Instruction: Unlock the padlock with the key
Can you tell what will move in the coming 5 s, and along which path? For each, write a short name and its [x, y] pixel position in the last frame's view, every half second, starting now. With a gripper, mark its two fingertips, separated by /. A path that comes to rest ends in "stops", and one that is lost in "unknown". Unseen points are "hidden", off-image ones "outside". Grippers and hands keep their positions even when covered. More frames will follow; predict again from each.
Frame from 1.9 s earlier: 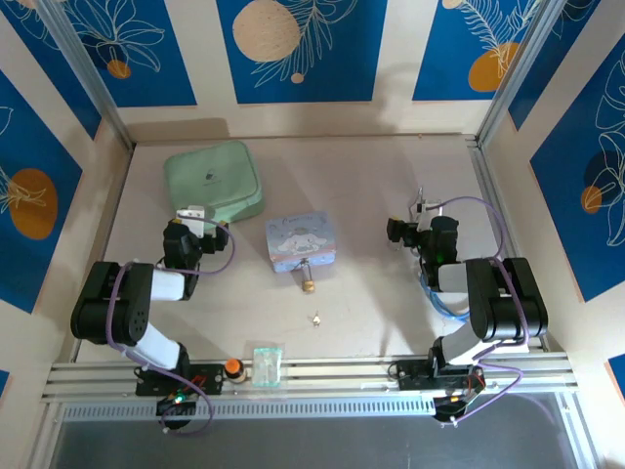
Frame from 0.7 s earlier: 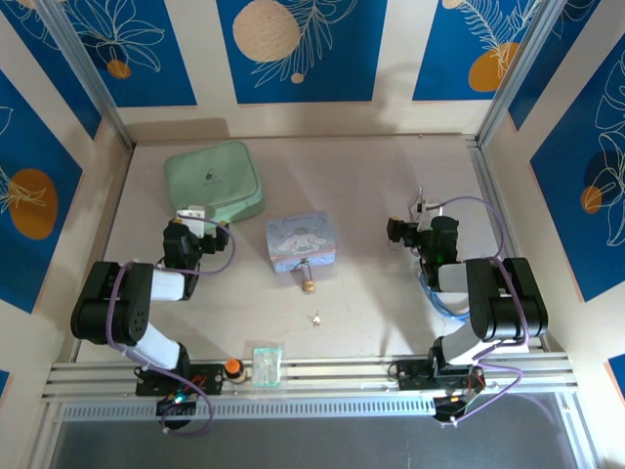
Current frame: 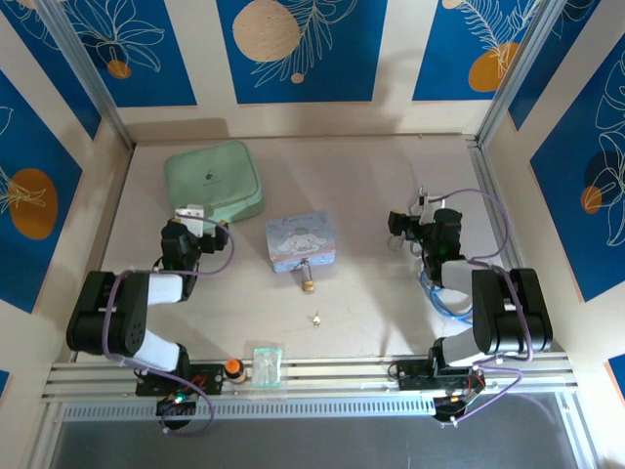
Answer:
small silver key: [316, 320] [316, 320] hidden hidden hidden hidden hidden hidden [320, 314] [319, 299] [320, 292]
robot's left gripper: [187, 219]/[220, 222] [175, 204]/[205, 195] [206, 246]/[233, 231] [254, 266]/[284, 262] [267, 280]/[297, 277] [264, 283]/[293, 278] [263, 286]/[292, 280] [269, 283]/[293, 277] [287, 289]/[304, 282] [302, 294]/[312, 277] [309, 296]/[316, 273]
robot's right gripper: [398, 212]/[429, 212] [411, 194]/[443, 202] [364, 235]/[393, 237] [321, 293]/[346, 288] [311, 314]/[329, 310] [309, 320]/[325, 315] [318, 319]/[325, 317] [320, 317]/[320, 317] [329, 311]/[330, 311] [325, 294]/[326, 294] [326, 285]/[326, 285]

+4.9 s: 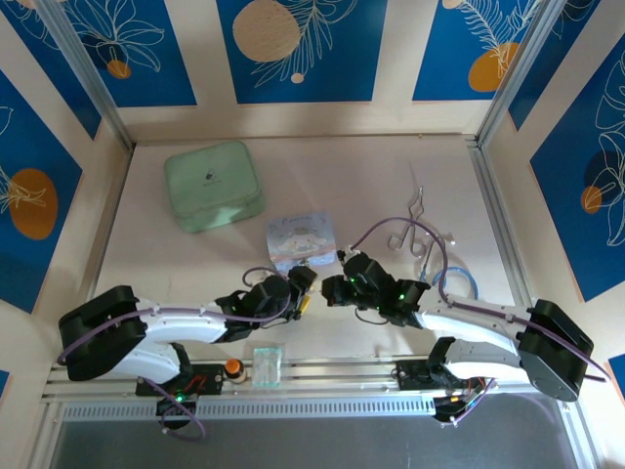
small silver key: [320, 292] hidden hidden hidden hidden [312, 260] [312, 259] [314, 258] [321, 270] [326, 279] [327, 280]
robot's left gripper: [308, 296]/[315, 275] [318, 292]/[321, 267] [313, 282]/[313, 277] [312, 281]/[312, 281] [308, 266]/[308, 266] [309, 251]/[310, 251] [310, 248]/[310, 247] [308, 250]/[312, 243] [290, 252]/[307, 242] [291, 277]/[312, 276] [300, 277]/[317, 275]
robot's right gripper: [325, 285]/[325, 285] [319, 279]/[319, 279] [314, 285]/[315, 285] [315, 283]/[315, 283] [317, 268]/[326, 269] [312, 265]/[316, 264] [310, 263]/[311, 263] [315, 262]/[315, 262] [325, 277]/[326, 277] [332, 284]/[332, 284] [333, 283]/[333, 283]

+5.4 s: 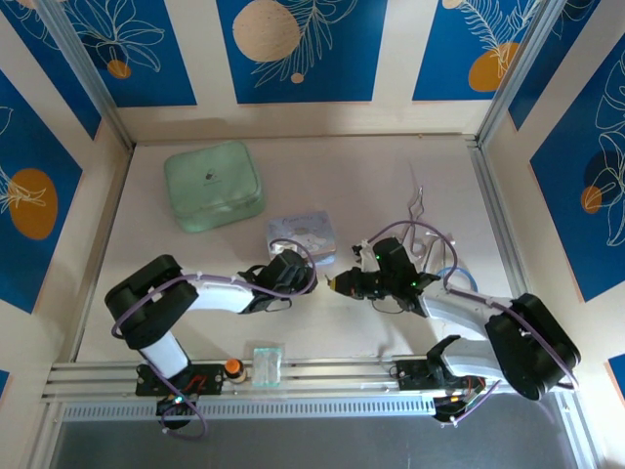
robot's right gripper: [333, 285]/[333, 285] [328, 290]/[328, 290] [325, 292]/[325, 292] [323, 291]/[324, 291] [321, 289]/[321, 289] [321, 290]/[321, 290] [321, 289]/[321, 289] [323, 291]/[323, 291] [322, 287]/[322, 287] [322, 286]/[322, 286] [323, 296]/[323, 296]

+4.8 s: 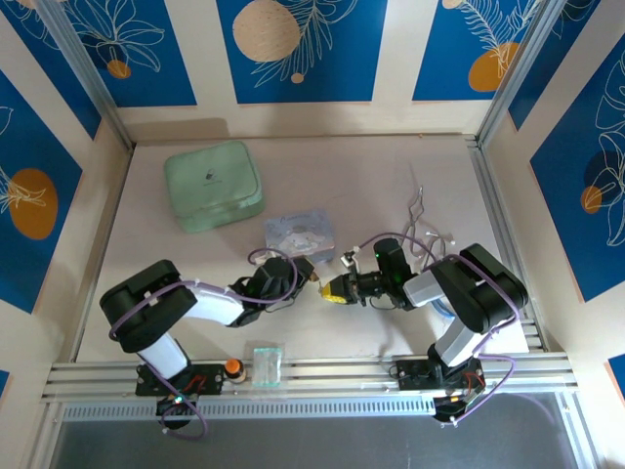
small silver key: [321, 286] [321, 290] [319, 287] [317, 285] hidden [315, 260] [315, 260] [314, 261] [314, 265] [318, 269] [323, 275]
robot's left gripper: [310, 270]/[312, 266] [302, 279]/[309, 270] [309, 277]/[314, 273] [314, 279]/[314, 278] [310, 271]/[310, 271] [311, 253]/[311, 253] [313, 252]/[313, 252] [312, 250]/[312, 250] [312, 250]/[312, 250] [312, 256]/[317, 248] [299, 272]/[314, 263]
robot's right gripper: [323, 293]/[323, 293] [324, 300]/[324, 300] [317, 295]/[317, 295] [314, 294]/[314, 294] [311, 285]/[320, 293] [314, 266]/[318, 270] [314, 263]/[316, 266] [311, 265]/[312, 267] [313, 267]/[313, 267] [325, 268]/[325, 268] [328, 276]/[328, 276]

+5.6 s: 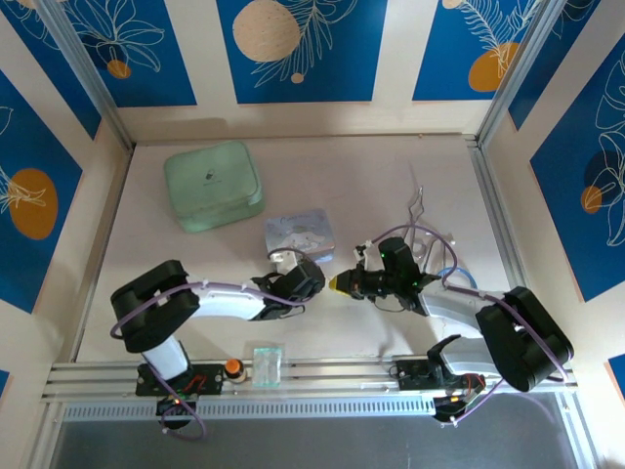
robot's right gripper: [333, 285]/[333, 285] [336, 288]/[336, 288] [336, 289]/[337, 289] [330, 296]/[330, 296] [325, 293]/[325, 293] [325, 295]/[325, 295] [325, 292]/[325, 292] [322, 289]/[323, 289] stops

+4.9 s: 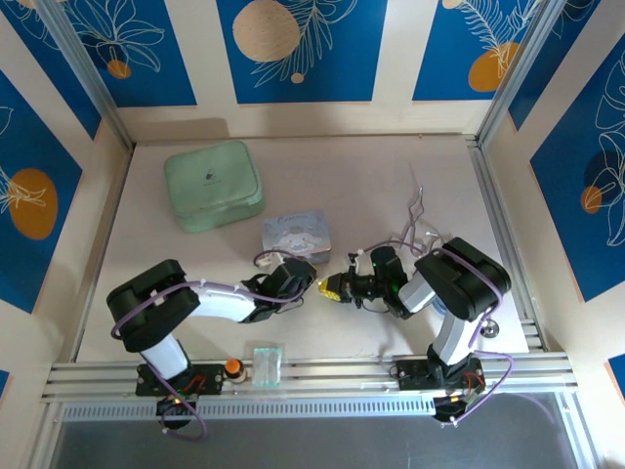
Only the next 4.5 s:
robot's right gripper: [321, 286]/[321, 286] [319, 287]/[319, 287] [320, 286]/[320, 286] [321, 287]/[321, 288] [320, 287]/[320, 287] [319, 287]/[319, 287] [315, 288]/[315, 289] [310, 291]/[310, 291] [321, 287]/[321, 287] [334, 300]/[334, 300]

